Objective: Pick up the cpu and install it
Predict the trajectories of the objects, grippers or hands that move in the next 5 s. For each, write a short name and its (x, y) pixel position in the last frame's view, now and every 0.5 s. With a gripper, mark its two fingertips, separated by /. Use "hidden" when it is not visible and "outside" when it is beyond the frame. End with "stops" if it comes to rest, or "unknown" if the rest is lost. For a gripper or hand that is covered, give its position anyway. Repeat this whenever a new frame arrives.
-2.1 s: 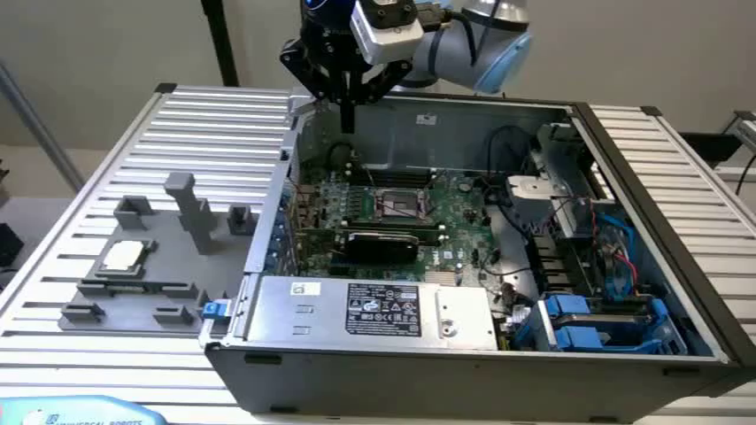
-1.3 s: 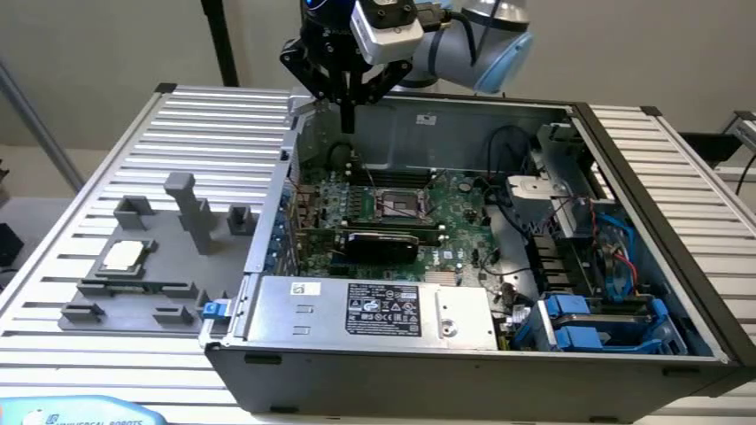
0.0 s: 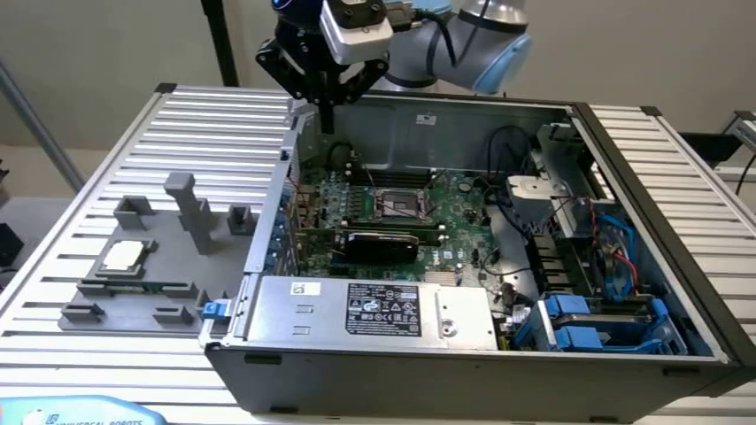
gripper: (329, 131)/(329, 131) (309, 130)/(308, 130) (288, 130)/(288, 130) (268, 130)/(267, 130) (247, 129)/(247, 129) (226, 128)/(226, 128) (205, 128)/(205, 128) (184, 128)/(184, 128) (163, 128)/(162, 128) (141, 128)/(141, 128) (119, 131)/(119, 131)

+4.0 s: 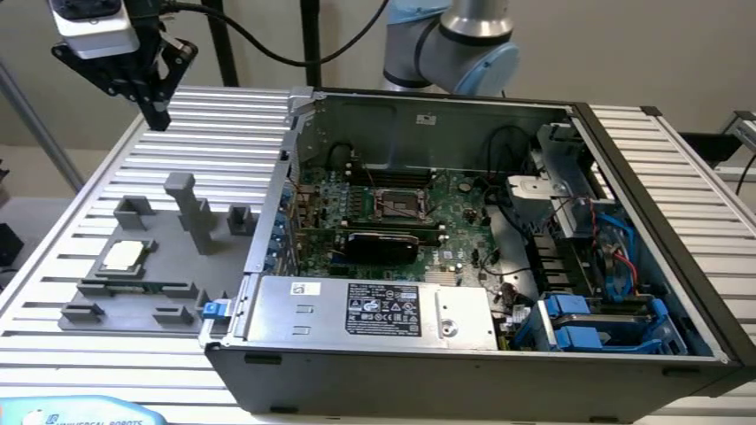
gripper: (163, 128)/(162, 128) (141, 128)/(141, 128) (119, 131)/(119, 131) (98, 134)/(98, 134) (78, 137)/(78, 137) (66, 141)/(66, 141) (66, 146)/(66, 146) stops

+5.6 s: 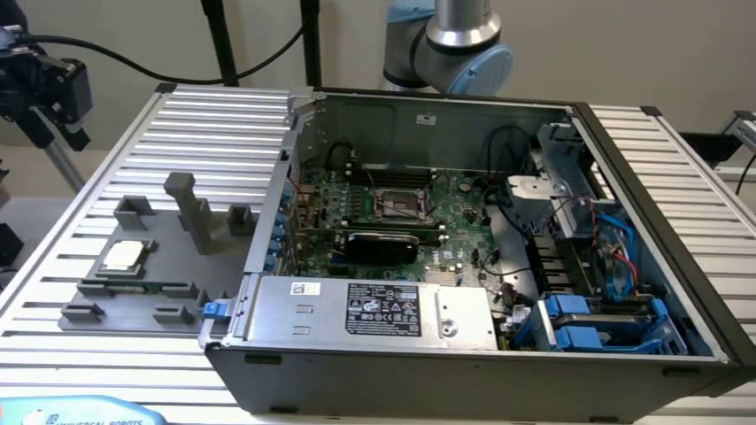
gripper: (82, 147)/(51, 145) (89, 149)/(45, 146) (92, 156)/(49, 153) (96, 163)/(53, 160) (99, 169)/(57, 166) (103, 177)/(59, 174) (110, 183)/(58, 179) (113, 191)/(62, 187) (117, 198)/(66, 195) (120, 206)/(70, 202) (124, 213)/(74, 210)

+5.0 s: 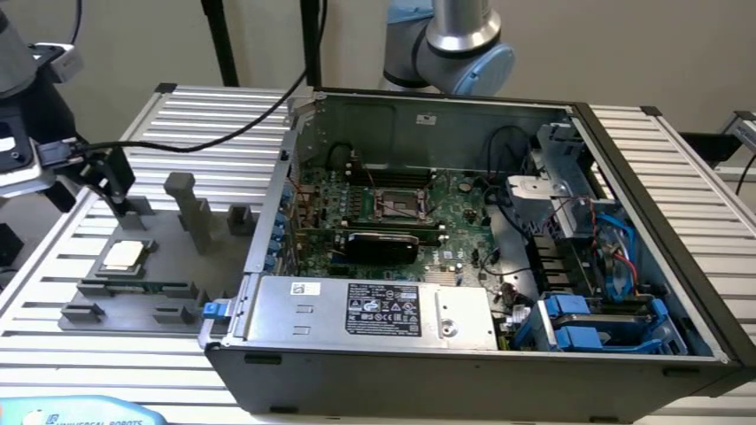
gripper: (124, 213)/(74, 210) (127, 221)/(78, 217) (130, 226)/(81, 222) (133, 231)/(85, 227) (136, 235)/(88, 232) (139, 240)/(92, 236) (142, 244)/(95, 241) (144, 248)/(98, 245) (146, 252)/(101, 248) stops

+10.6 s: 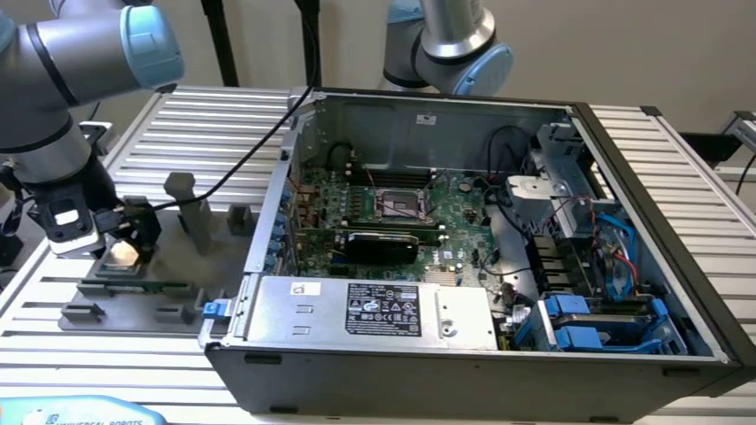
square silver CPU chip: (123, 255) (123, 255) (123, 255) (123, 255) (123, 254) (122, 254) (122, 253) (122, 252) (116, 244) (109, 234) (102, 224)
gripper: (149, 258)/(104, 256) (148, 258)/(105, 256) (144, 258)/(111, 257) (144, 258)/(111, 257) (144, 258)/(110, 256) (143, 258)/(111, 257) (143, 258)/(111, 257) (143, 257)/(111, 256) (139, 251)/(106, 250) (133, 242)/(99, 241) (126, 231)/(91, 230)

